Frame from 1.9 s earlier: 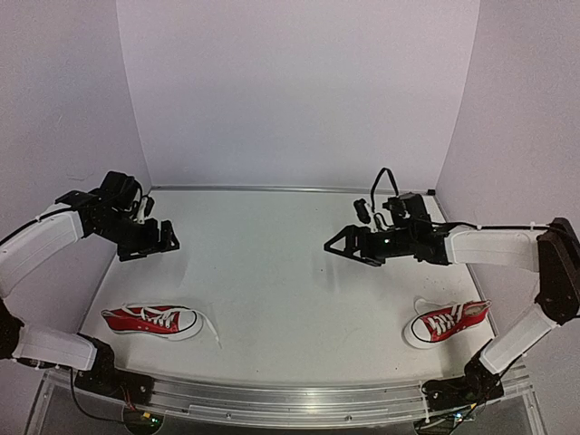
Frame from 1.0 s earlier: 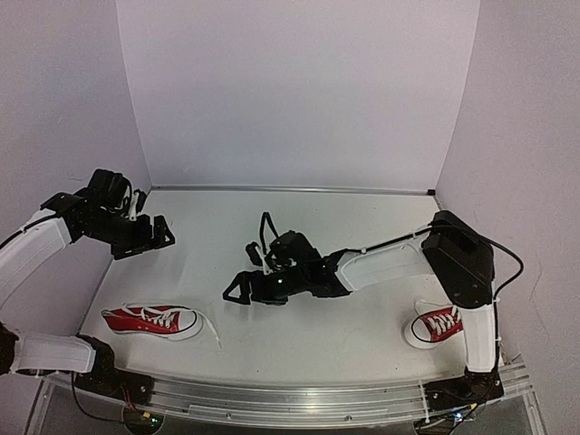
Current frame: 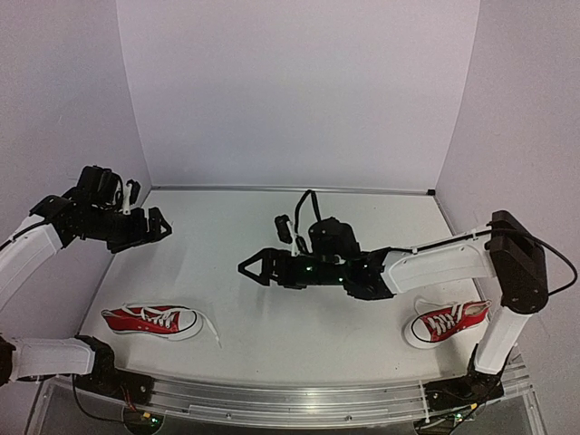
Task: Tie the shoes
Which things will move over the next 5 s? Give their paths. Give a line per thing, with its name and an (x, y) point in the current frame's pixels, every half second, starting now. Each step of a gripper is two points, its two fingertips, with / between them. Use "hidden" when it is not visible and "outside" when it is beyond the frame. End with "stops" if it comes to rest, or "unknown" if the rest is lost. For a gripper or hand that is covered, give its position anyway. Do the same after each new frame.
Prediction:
red canvas sneaker: (154, 322) (154, 322) (154, 322) (152, 319) (213, 292) (260, 267) (270, 261) (272, 263) (277, 268) (278, 269) (287, 275)
white shoelace: (164, 315) (164, 315) (163, 315) (161, 314) (222, 285) (265, 254) (275, 248) (275, 251) (273, 256) (272, 257) (280, 263)
left gripper: (172, 233)/(170, 228) (171, 230)/(170, 226) (170, 229)/(169, 225) (169, 229)/(169, 225) (176, 230)/(175, 226) (195, 246)/(193, 241) (228, 248)/(226, 244) (254, 250)/(252, 245) (270, 257)/(268, 252) (257, 255)/(256, 250) (246, 252)/(245, 247)
right gripper: (238, 271)/(238, 266) (219, 288)/(218, 281) (203, 321)/(195, 307) (193, 320)/(188, 312) (253, 283)/(249, 278) (314, 253)/(297, 240) (332, 266)/(310, 250) (329, 282)/(309, 266) (316, 284)/(299, 273) (293, 283)/(290, 276) (292, 290)/(297, 283)

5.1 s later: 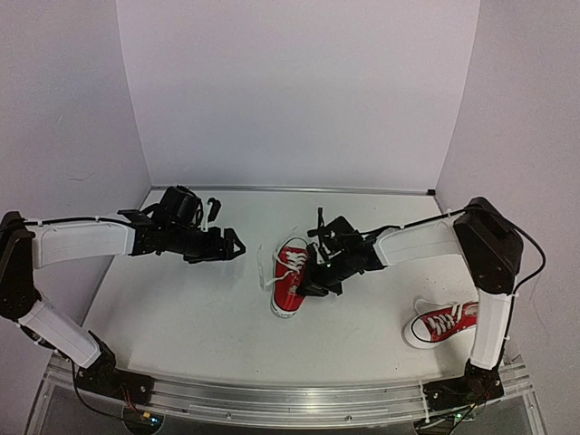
red canvas sneaker: (290, 277) (291, 299) stops
white shoelace: (283, 265) (281, 284) (281, 285) (281, 285) (281, 285) (281, 284) (291, 283) (295, 288) stops
left gripper: (246, 252)/(245, 247) (252, 249)/(252, 244) (263, 252)/(266, 247) (274, 258)/(279, 254) (278, 249)/(282, 247) (281, 240)/(284, 239) (341, 233)/(344, 229) (332, 248)/(336, 243) (275, 263)/(280, 256) (251, 281)/(256, 273) (242, 282)/(247, 274)
right gripper: (295, 292)/(300, 285) (298, 311)/(299, 306) (297, 302)/(294, 299) (298, 296)/(295, 292) (305, 290)/(303, 285) (311, 283)/(311, 279) (370, 250)/(371, 244) (366, 285)/(367, 282) (354, 298)/(350, 295) (348, 285)/(333, 279) (347, 279)/(336, 275)

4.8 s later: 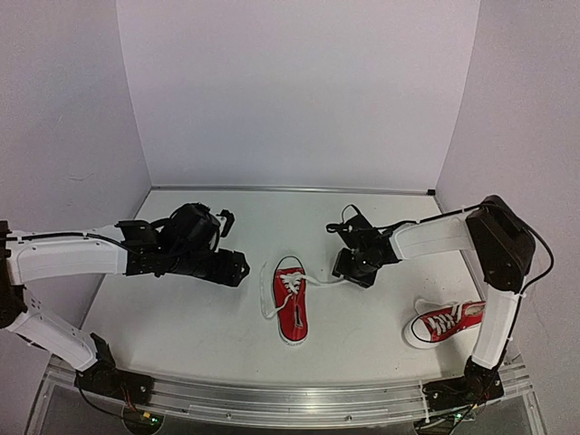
white shoelace: (294, 287) (294, 287) (295, 287) (297, 287) (298, 287) (293, 285) (279, 281) (266, 285) (269, 291) (266, 295) (263, 296)
left gripper: (245, 277)/(249, 269) (238, 289)/(243, 281) (248, 293)/(254, 284) (261, 293)/(267, 286) (257, 287)/(262, 282) (247, 276)/(249, 273) (238, 267)/(238, 263) (235, 273)/(235, 269) (241, 288)/(241, 284) (242, 300)/(242, 296) (240, 300)/(240, 296)
right gripper: (344, 279)/(333, 275) (350, 278)/(341, 276) (364, 283)/(358, 280) (372, 280)/(366, 278) (379, 276)/(374, 274) (368, 257)/(363, 253) (304, 228)/(301, 222) (229, 240)/(229, 235) (272, 262)/(270, 258) (274, 282)/(270, 278) (277, 292)/(272, 288)

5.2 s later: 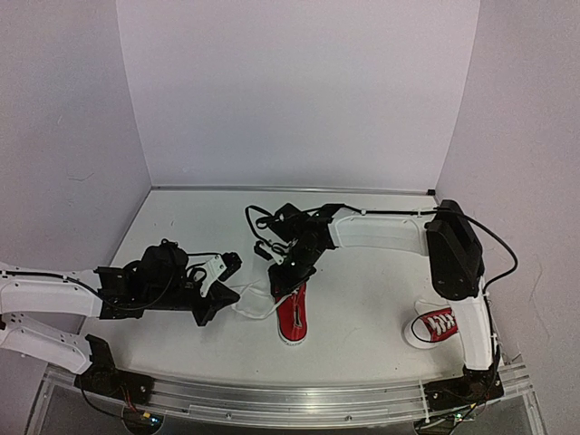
white shoelace: (263, 296) (261, 295) (265, 295) (270, 292) (273, 292) (273, 292) (275, 293) stops
left gripper: (239, 299)/(239, 295) (237, 297)/(237, 294) (237, 287)/(237, 285) (266, 277)/(266, 273) (270, 280)/(270, 277) (261, 280)/(261, 277) (270, 277)/(270, 275) (276, 283)/(276, 280) (281, 286)/(281, 283) (286, 290)/(286, 286) (289, 292)/(289, 288)
right gripper: (275, 297)/(271, 293) (278, 295)/(274, 291) (282, 286)/(277, 283) (286, 290)/(281, 287) (289, 291)/(285, 288) stops

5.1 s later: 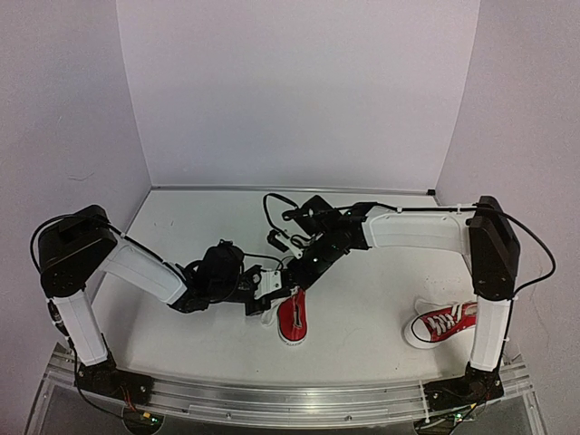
white shoelace: (278, 295) (277, 295) (278, 295) (281, 294) (284, 293) (285, 293) (285, 293) (285, 294) (285, 294) (289, 293) (291, 291)
left gripper: (289, 292)/(289, 288) (276, 285)/(276, 281) (289, 292)/(289, 289) (292, 298)/(292, 294) (296, 302)/(296, 298) (296, 303)/(296, 299) (296, 303)/(296, 298) (293, 305)/(294, 295) (260, 273)/(252, 266) (256, 296)/(250, 287) (262, 301)/(257, 293)
right gripper: (290, 287)/(285, 284) (294, 284)/(290, 281) (294, 284)/(289, 281) (294, 283)/(290, 280) (297, 278)/(294, 275) (306, 274)/(303, 270) (300, 292)/(297, 287) (295, 291)/(294, 287) (308, 278)/(305, 275) (318, 277)/(315, 274) (322, 274)/(320, 270)

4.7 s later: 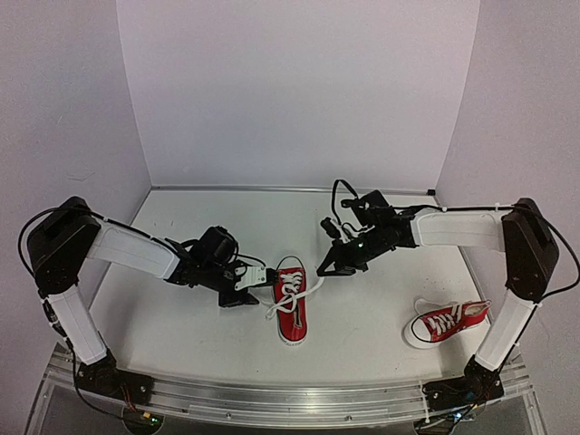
white shoelace: (289, 293) (293, 290) (298, 287) (300, 286) (300, 289) stops
left gripper: (259, 303)/(253, 292) (265, 300)/(260, 294) (233, 288)/(232, 283) (207, 284)/(208, 280) (207, 290)/(210, 285) (219, 297)/(222, 291) (225, 252)/(226, 247) (253, 270)/(248, 262) (270, 286)/(264, 279) (274, 286)/(271, 281) (281, 284)/(279, 281)
right gripper: (319, 276)/(316, 273) (325, 272)/(323, 268) (371, 281)/(368, 277) (407, 292)/(405, 289) (405, 303)/(402, 300) (403, 298)/(385, 290) (390, 242)/(385, 235) (379, 231)/(380, 225) (375, 238)/(375, 232) (373, 244)/(374, 238) (369, 250)/(369, 243)

